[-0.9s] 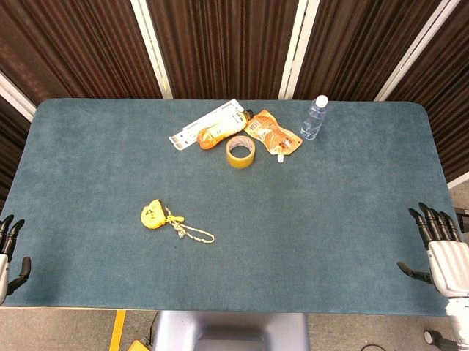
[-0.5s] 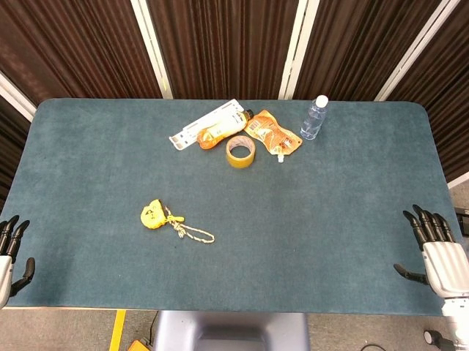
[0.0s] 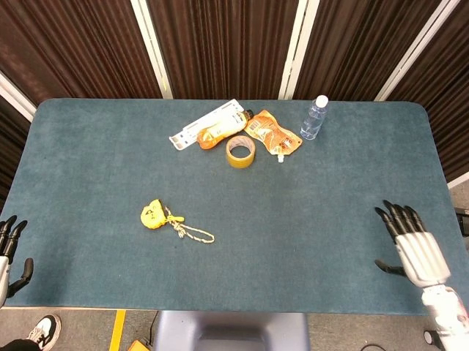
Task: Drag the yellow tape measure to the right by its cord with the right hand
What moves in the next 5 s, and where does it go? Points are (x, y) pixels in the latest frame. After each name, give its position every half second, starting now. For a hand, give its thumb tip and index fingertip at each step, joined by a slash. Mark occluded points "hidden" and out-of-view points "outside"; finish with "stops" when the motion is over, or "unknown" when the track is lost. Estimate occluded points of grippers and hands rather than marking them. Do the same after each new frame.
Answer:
yellow tape measure with cord: (154, 215) (154, 215) (154, 215) (154, 215) (154, 215) (154, 215) (154, 215) (154, 215) (166, 219) (191, 224) (233, 230)
left robot hand: (29, 260)/(26, 222) (18, 260)/(14, 222) (17, 263)/(12, 224) (14, 262)/(10, 224) (8, 262)/(3, 224) (3, 262)/(1, 225) (0, 263)/(0, 226) outside outside (7, 260)/(3, 223) (13, 260)/(8, 223)
right robot hand: (376, 262)/(376, 208) (315, 239)/(294, 191) (246, 244)/(220, 208) (221, 248)/(203, 224) (217, 249)/(205, 235) (213, 246)/(207, 240) (215, 245)/(211, 240) (234, 235)/(229, 230) (267, 224)/(261, 220) (303, 217)/(298, 212) (347, 213)/(342, 208)

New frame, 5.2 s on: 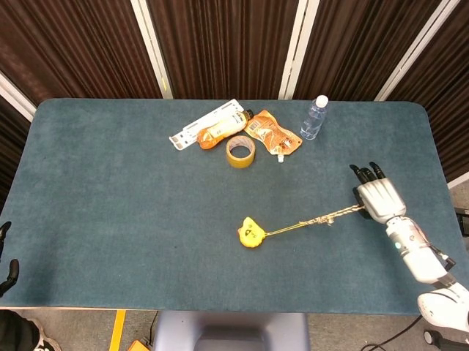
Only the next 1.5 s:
yellow tape measure with cord: (251, 233) (298, 236) (309, 238) (309, 238)
right robot hand: (366, 211)/(361, 206) (410, 205)/(410, 198) (405, 209)/(404, 176) (380, 222)/(380, 169)

